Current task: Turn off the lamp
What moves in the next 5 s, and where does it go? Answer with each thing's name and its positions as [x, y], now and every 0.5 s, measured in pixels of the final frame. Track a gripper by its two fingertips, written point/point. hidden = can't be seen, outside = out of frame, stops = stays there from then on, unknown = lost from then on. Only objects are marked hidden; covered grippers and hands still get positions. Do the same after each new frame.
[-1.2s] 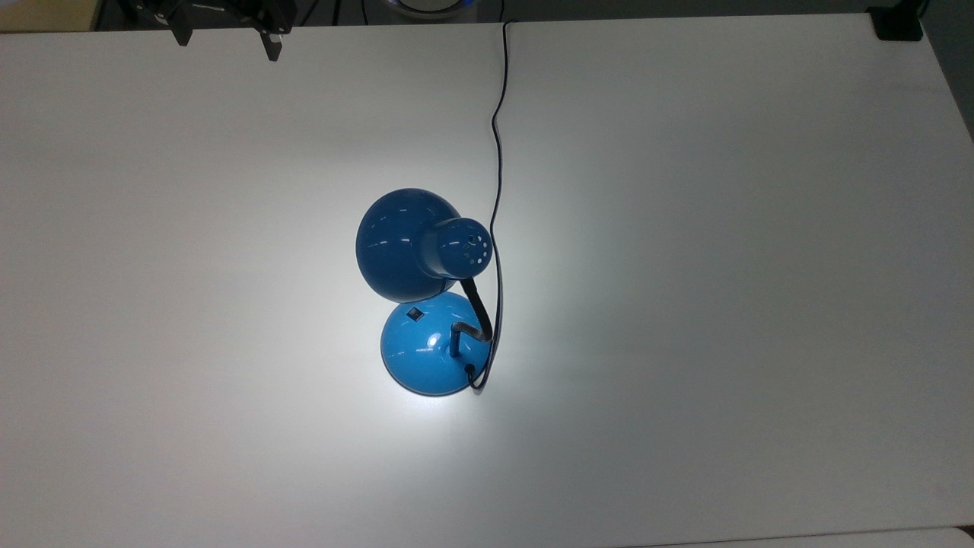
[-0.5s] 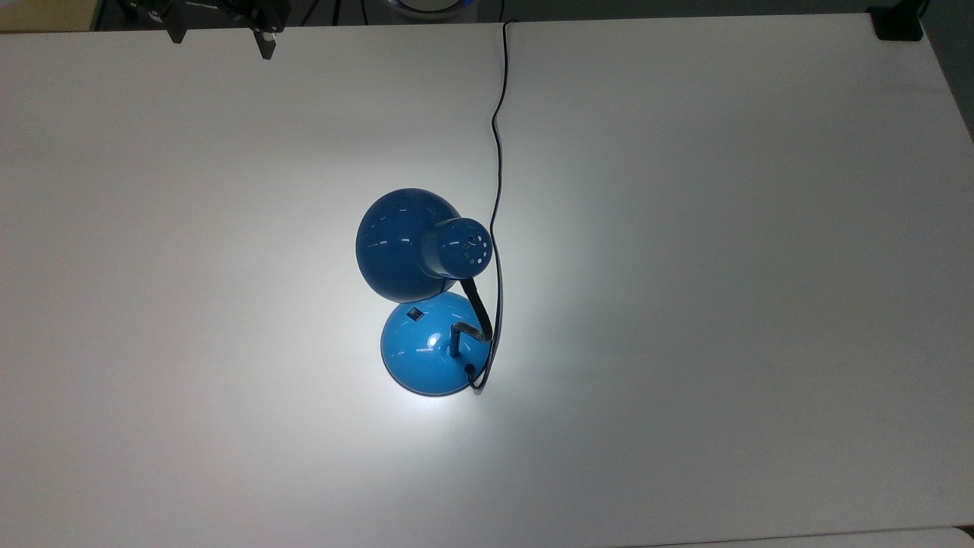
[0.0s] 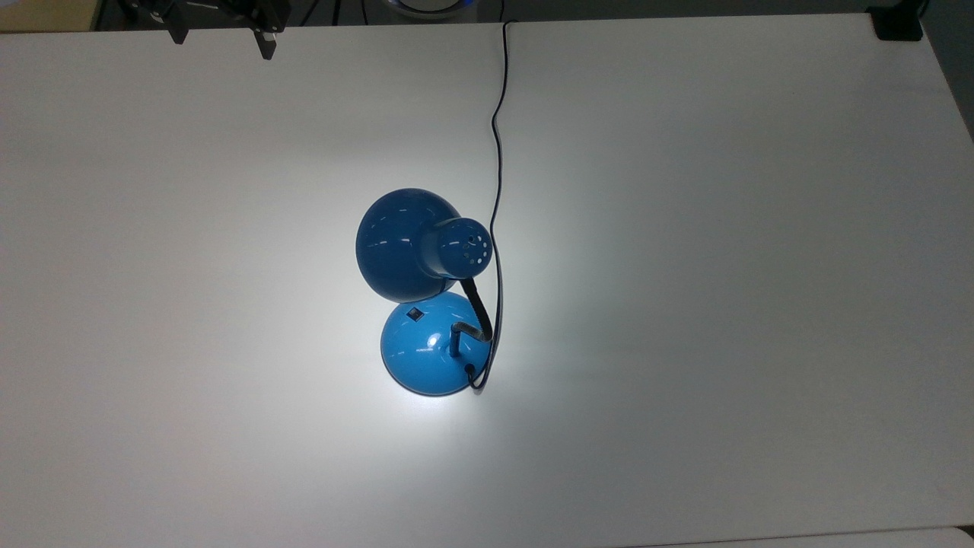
black robot gripper: [180, 43]/[268, 58] [231, 59]/[258, 62] [284, 81]/[291, 79] [309, 148]/[314, 145] [347, 214]/[352, 212] [377, 257]/[382, 255] [400, 288]/[405, 287] [411, 305]/[416, 303] [419, 321]/[424, 318] stops

